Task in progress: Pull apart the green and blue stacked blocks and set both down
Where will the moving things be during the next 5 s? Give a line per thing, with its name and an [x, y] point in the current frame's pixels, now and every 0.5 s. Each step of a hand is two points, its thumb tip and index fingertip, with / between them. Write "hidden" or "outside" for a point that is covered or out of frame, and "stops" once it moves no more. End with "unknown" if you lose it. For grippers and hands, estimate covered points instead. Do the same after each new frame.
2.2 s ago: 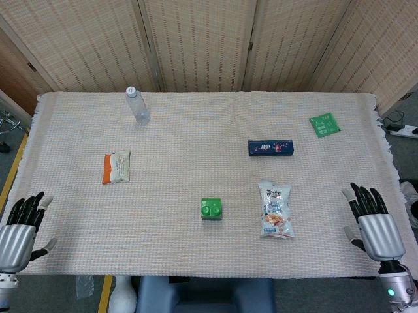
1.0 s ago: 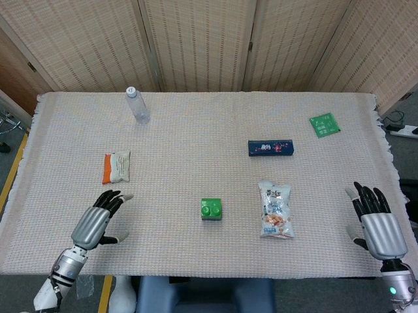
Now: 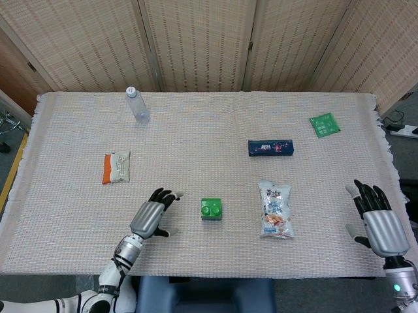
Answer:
green toy block: [211, 208] [211, 208] [211, 208] [211, 208] [211, 206] [207, 205] [202, 208] [191, 204] [187, 203] [187, 203] [184, 198]
blue toy block: [212, 211] [212, 211] [212, 211] [212, 210] [211, 208] [208, 206] [205, 209] [196, 205] [194, 204] [193, 205] [190, 200]
left robot hand: [178, 230]/[183, 194] [193, 226]/[199, 190] [205, 224]/[211, 190] [208, 221]/[212, 193] [209, 218]/[211, 194] [206, 217]/[207, 195] [201, 221]/[201, 198] [191, 217]/[191, 193] [187, 217]/[187, 191] [187, 217]/[187, 191] [184, 212]/[183, 186]
right robot hand: [347, 225]/[346, 186] [347, 224]/[347, 186] [346, 224]/[346, 185] [347, 225]/[347, 186] [347, 225]/[346, 186] [342, 227]/[339, 188] [323, 232]/[318, 193] [286, 237]/[280, 199] [259, 233]/[253, 194] [236, 229]/[231, 190] [223, 225]/[219, 185]

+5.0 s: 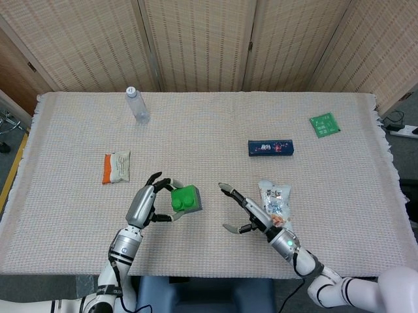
green toy block: [184, 198] [187, 203] [190, 204] [192, 207] [193, 206] [193, 205] [193, 203] [197, 202] [192, 197] [180, 193] [173, 199]
blue toy block: [190, 200] [194, 205] [196, 206] [197, 208] hidden hidden hidden [205, 200] [209, 199] [221, 198] [241, 196]
left robot hand: [184, 212]/[183, 186] [187, 216]/[187, 191] [189, 218]/[189, 192] [192, 220]/[192, 195] [192, 219]/[191, 195] [191, 218]/[191, 194] [192, 216]/[190, 192] [196, 216]/[194, 190] [191, 211]/[189, 185] [179, 207]/[177, 182] [172, 211]/[170, 188]
right robot hand: [223, 225]/[219, 185] [214, 219]/[208, 185] [206, 221]/[200, 189] [201, 221]/[196, 193] [198, 220]/[195, 193] [197, 218]/[193, 192] [197, 216]/[192, 190] [200, 215]/[197, 189] [208, 214]/[205, 188] [224, 211]/[220, 186] [246, 207]/[242, 185]

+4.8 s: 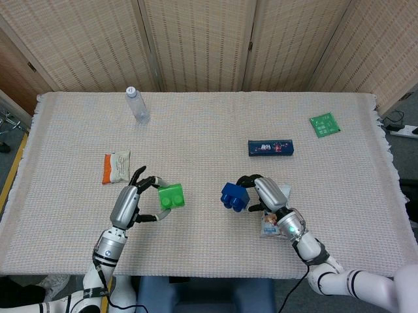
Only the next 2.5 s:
green toy block: [171, 196] [176, 203] [178, 206] [181, 215] stops
blue toy block: [235, 197] [250, 195] [247, 199] [243, 204] stops
left robot hand: [170, 209]/[168, 185] [174, 215]/[173, 193] [176, 216]/[175, 196] [178, 223]/[179, 199] [177, 225]/[180, 188] [176, 229]/[180, 188]
right robot hand: [239, 209]/[235, 185] [257, 204]/[252, 186] [256, 206]/[252, 189] [259, 205]/[251, 185] [267, 203]/[255, 169] [274, 202]/[261, 165]

